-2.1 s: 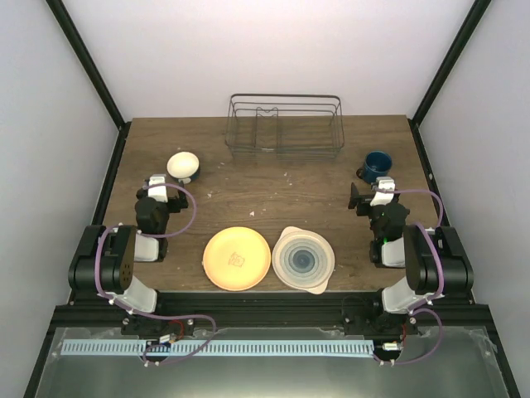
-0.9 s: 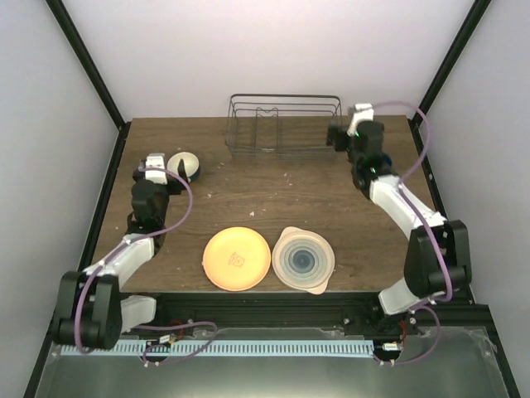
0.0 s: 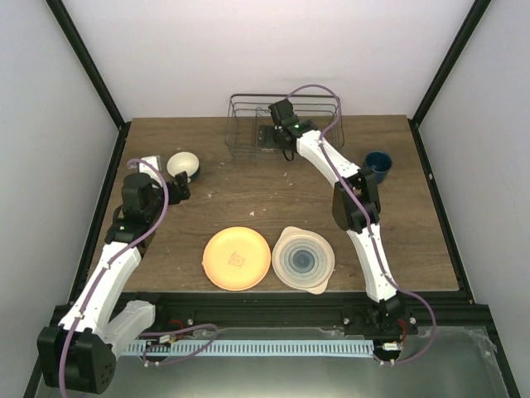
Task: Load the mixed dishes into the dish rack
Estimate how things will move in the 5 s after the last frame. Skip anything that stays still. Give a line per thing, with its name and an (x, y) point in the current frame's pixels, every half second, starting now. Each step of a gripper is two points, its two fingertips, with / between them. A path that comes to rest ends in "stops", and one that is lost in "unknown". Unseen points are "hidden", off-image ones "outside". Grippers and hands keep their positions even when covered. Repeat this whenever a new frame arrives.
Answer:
black wire dish rack: (285, 127) (285, 127) (285, 127) (285, 127) (285, 127) (285, 127) (285, 134) (282, 148) (278, 164) (277, 171) (277, 172)
robot's right gripper: (261, 139)/(288, 142) (263, 140)/(290, 142) (270, 137)/(297, 134) (299, 123)/(325, 124) (296, 141)/(321, 141) (294, 148)/(319, 148) (294, 157)/(319, 154) (292, 174)/(317, 169) (285, 190)/(311, 185) (288, 199)/(315, 196) (286, 197)/(313, 194)

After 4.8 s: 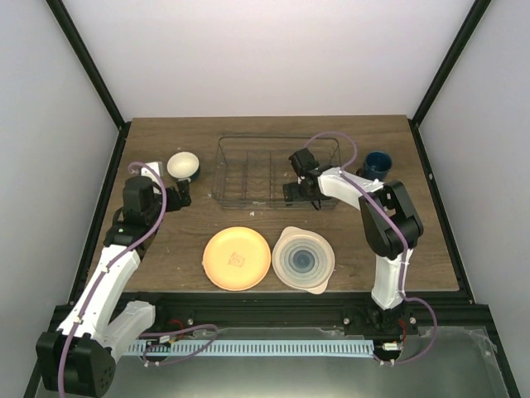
white and teal bowl: (184, 167) (184, 167) (184, 167) (184, 167) (184, 167) (184, 167) (184, 166) (184, 160) (185, 155) (216, 184) (223, 197)
robot's left gripper: (158, 186)/(188, 182) (159, 187)/(189, 183) (158, 189)/(189, 184) (154, 175)/(184, 169) (145, 176)/(173, 168) (155, 178)/(181, 171) (172, 173)/(175, 173) (173, 185)/(175, 184) (166, 149)/(169, 148) (209, 184)/(212, 184) (212, 193)/(215, 193)
robot's right gripper: (288, 199)/(315, 196) (285, 192)/(313, 189) (282, 184)/(310, 181) (284, 151)/(314, 148) (301, 175)/(333, 171) (308, 186)/(340, 182) (309, 190)/(339, 186) (298, 199)/(328, 194) (269, 199)/(288, 192) (259, 207)/(269, 197) (242, 219)/(251, 209)

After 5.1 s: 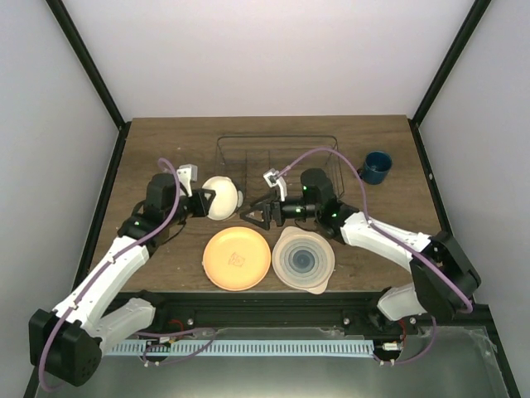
white and teal bowl: (223, 198) (234, 206) (236, 207) (234, 205) (237, 204) (238, 205) (240, 204) (241, 204) (243, 202) (260, 187) (277, 153)
robot's left gripper: (212, 194)/(215, 194) (225, 202)/(228, 202) (225, 201)/(228, 201) (220, 199)/(223, 199) (226, 199)/(229, 199) (229, 199)/(232, 199) (230, 198)/(233, 199) (233, 196)/(238, 197) (229, 198)/(242, 199) (214, 196)/(240, 197) (205, 195)/(231, 195)
robot's right gripper: (240, 217)/(250, 207) (236, 215)/(245, 205) (237, 214)/(245, 207) (238, 212)/(244, 210) (233, 218)/(242, 208) (235, 221)/(241, 211) (236, 219)/(242, 211) (238, 218)/(246, 210) (239, 216)/(247, 207) (254, 200)/(267, 194) (269, 167)/(289, 160)

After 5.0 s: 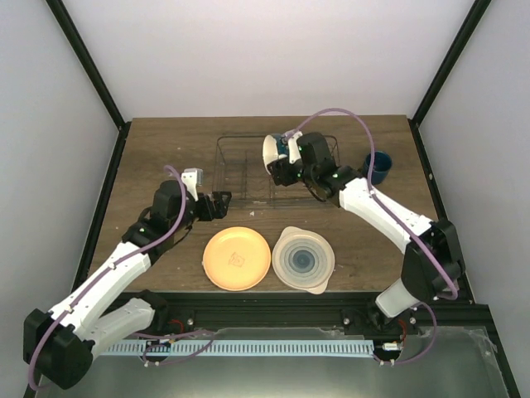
white and teal bowl: (277, 153) (296, 166) (293, 169) (292, 169) (292, 169) (293, 169) (294, 169) (294, 169) (295, 169) (293, 170) (288, 174)
robot's left gripper: (205, 195)/(231, 195) (203, 196)/(230, 196) (202, 197)/(228, 197) (203, 197)/(229, 197) (223, 162)/(249, 165) (262, 159)/(285, 166) (275, 157)/(295, 165) (272, 161)/(292, 169) (275, 160)/(293, 168) (275, 161)/(292, 168) (266, 168)/(284, 176)
robot's right gripper: (269, 167)/(289, 160) (294, 176)/(314, 168) (304, 172)/(317, 165) (290, 174)/(303, 166) (303, 170)/(322, 164) (318, 177)/(337, 175) (325, 178)/(346, 176) (328, 182)/(349, 181) (323, 187)/(351, 185) stops

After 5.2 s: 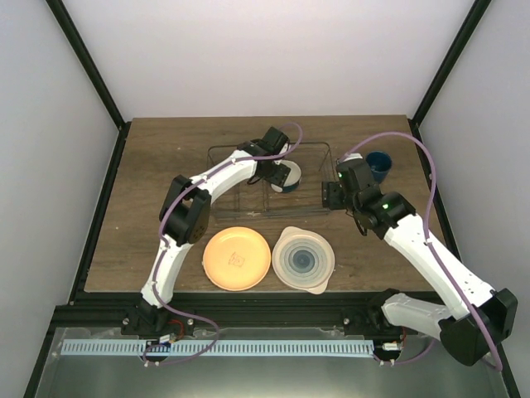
white and teal bowl: (286, 177) (287, 182) (287, 184) (275, 173) (267, 183) (268, 186) (269, 188) (270, 188) (271, 188) (272, 189) (277, 187)
robot's left gripper: (263, 170)/(281, 179) (269, 175)/(271, 176) (274, 182)/(275, 182) (262, 158)/(263, 158) (254, 178)/(255, 178) (255, 176)/(257, 176) (256, 181)/(257, 182) (258, 182)/(259, 183) (259, 182)/(260, 183) (261, 182)/(264, 183) (252, 181)/(268, 186)
robot's right gripper: (325, 188)/(353, 186) (327, 188)/(355, 187) (309, 201)/(339, 197) (288, 195)/(313, 190) (276, 195)/(295, 188) (274, 195)/(292, 190) (270, 200)/(284, 195) (269, 201)/(282, 196) (270, 201)/(279, 198) (271, 200)/(281, 198) (272, 199)/(285, 196)

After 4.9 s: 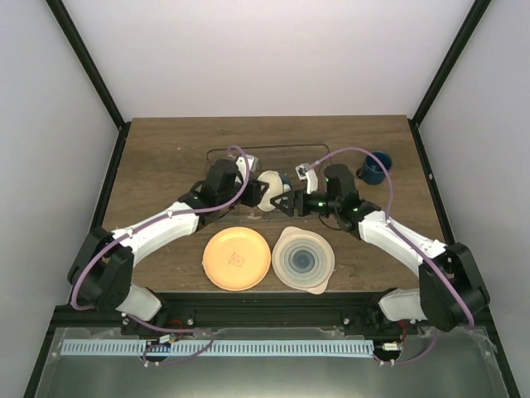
white and teal bowl: (274, 190) (286, 174) (298, 166) (301, 171) (300, 172) (300, 173) (302, 175) (296, 183) stops
robot's left gripper: (257, 182)/(268, 186) (225, 177)/(252, 183) (206, 184)/(236, 189) (203, 188)/(233, 194) (202, 189)/(231, 195) (201, 190)/(230, 195) (200, 191)/(230, 196) (200, 191)/(230, 196) (191, 198)/(221, 201) (194, 184)/(224, 188) (214, 160)/(243, 167)
robot's right gripper: (271, 201)/(283, 198) (276, 180)/(294, 177) (293, 176)/(314, 173) (291, 184)/(312, 175) (304, 185)/(321, 173) (305, 187)/(320, 174) (298, 193)/(316, 173) (288, 201)/(307, 180) (283, 187)/(309, 168) (339, 160)/(371, 159) (378, 171)/(403, 179)

